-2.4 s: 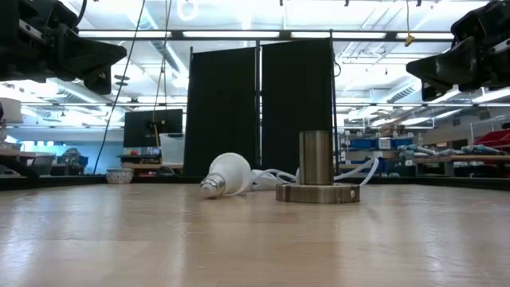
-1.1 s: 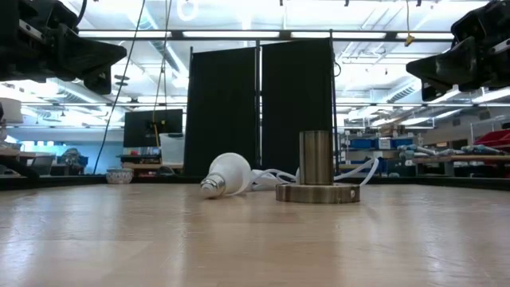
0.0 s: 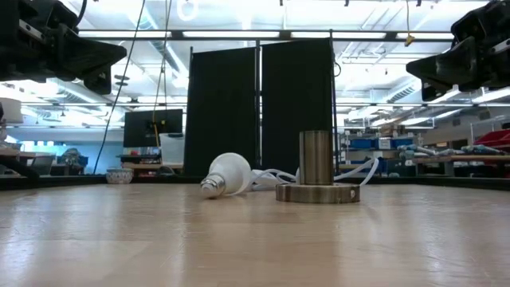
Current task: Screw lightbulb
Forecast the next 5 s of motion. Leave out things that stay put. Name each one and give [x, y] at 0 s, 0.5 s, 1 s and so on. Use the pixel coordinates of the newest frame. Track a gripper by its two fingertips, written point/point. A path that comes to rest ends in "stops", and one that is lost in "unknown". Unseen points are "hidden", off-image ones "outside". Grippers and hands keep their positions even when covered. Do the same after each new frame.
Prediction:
robot's left gripper: [127, 62]/[127, 62] [127, 62]/[127, 62] [127, 55]/[127, 55] [127, 33]/[127, 33] [140, 44]/[140, 44] [200, 53]/[200, 53] [227, 100]/[229, 95] [228, 132]/[236, 124] [202, 149]/[214, 139] [200, 175]/[221, 169] [209, 188]/[236, 181]
robot's right gripper: [406, 70]/[406, 70] [406, 70]/[406, 70] [406, 70]/[406, 70] [406, 69]/[406, 69] [406, 58]/[405, 59] [397, 61]/[396, 63] [365, 68]/[363, 71] [346, 78]/[344, 82] [340, 84]/[339, 87] stops

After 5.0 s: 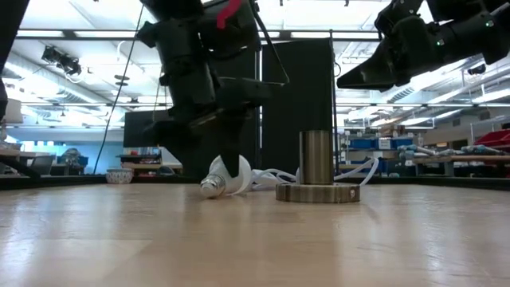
white light bulb: [227, 175] [220, 175] [222, 175] [228, 175] [232, 163] [266, 95] [301, 45] [309, 56] [316, 70] [320, 91] [321, 101]
robot's left gripper: [209, 188]/[236, 181] [209, 188]/[224, 187] [210, 186]/[217, 189] [217, 192]/[222, 197] [218, 191]/[222, 195] [253, 106]/[257, 106] [292, 57]/[295, 49] [304, 74]/[308, 65] [327, 100]/[334, 93] [326, 122]/[333, 118] [326, 136]/[333, 133]
robot's right gripper: [337, 82]/[337, 85] [337, 81]/[336, 84] [337, 82]/[336, 84] [338, 83]/[337, 86] [339, 87]/[338, 89] [339, 75]/[338, 78] [353, 31]/[351, 39] [340, 20]/[338, 28] [341, 18]/[340, 27] [341, 19]/[340, 28] [346, 15]/[341, 24]

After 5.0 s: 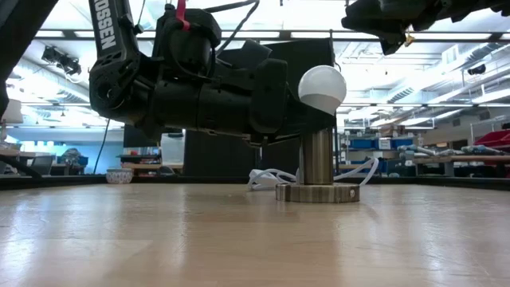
white light bulb: [321, 101] [321, 102] [321, 102] [320, 103] [320, 103] [322, 103] [323, 103] [322, 101] [322, 101] [326, 108] [347, 140]
robot's right gripper: [346, 15]/[341, 24] [336, 49]/[330, 63] [326, 59]/[317, 74] [314, 63]/[303, 78] [324, 71]/[308, 84] [328, 71]/[310, 84] [336, 72]/[312, 86] [338, 86]/[305, 94] [337, 94]/[306, 100] [331, 111]/[302, 114] [330, 111]/[302, 114]

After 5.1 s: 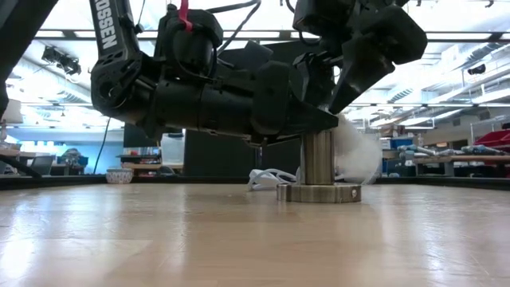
white light bulb: [351, 147] [351, 152] [351, 152] [351, 152] [350, 152] [349, 118] [342, 80] [329, 58] [323, 33] [316, 40] [312, 77]
robot's left gripper: [322, 143]/[334, 140] [320, 145]/[332, 142] [321, 144]/[332, 142] [321, 144]/[332, 142] [321, 138]/[333, 135] [312, 116]/[326, 113] [308, 95]/[322, 89] [270, 67]/[278, 60] [266, 53]/[267, 62] [267, 62]/[273, 63] [266, 85]/[274, 72]
robot's right gripper: [331, 111]/[303, 115] [375, 106]/[351, 116] [355, 140]/[336, 141] [344, 140]/[330, 140] [341, 144]/[331, 142] [341, 105]/[334, 107] [335, 65]/[329, 73] [332, 36]/[327, 53] [330, 11]/[324, 35] [325, 20]/[320, 40] [311, 67]/[313, 65]

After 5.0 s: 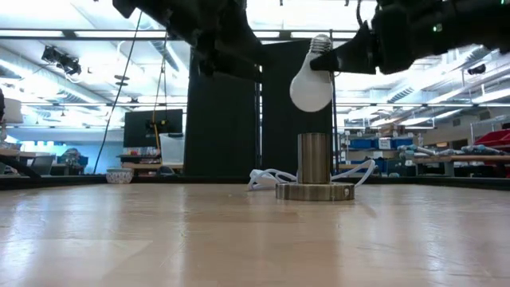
white light bulb: [312, 77] [306, 79] [293, 91] [288, 86] [291, 85] [292, 89] [300, 77] [287, 29] [284, 16] [318, 13] [321, 6]
robot's left gripper: [266, 85]/[274, 72] [280, 74]/[292, 62] [278, 73]/[291, 62] [272, 78]/[286, 69] [273, 80]/[285, 73] [272, 85]/[279, 82] [283, 68]/[289, 63] [265, 38]/[269, 29] [263, 35]/[264, 23] [294, 29]/[294, 18] [296, 23]/[295, 10]
robot's right gripper: [311, 67]/[313, 65] [299, 77]/[302, 65] [284, 90]/[287, 75] [278, 83]/[281, 69] [279, 78]/[282, 63] [283, 72]/[286, 57] [317, 0]/[321, 0] [361, 23]/[359, 30] [355, 40]/[350, 42] [376, 10]/[359, 19] [363, 20]/[344, 17]

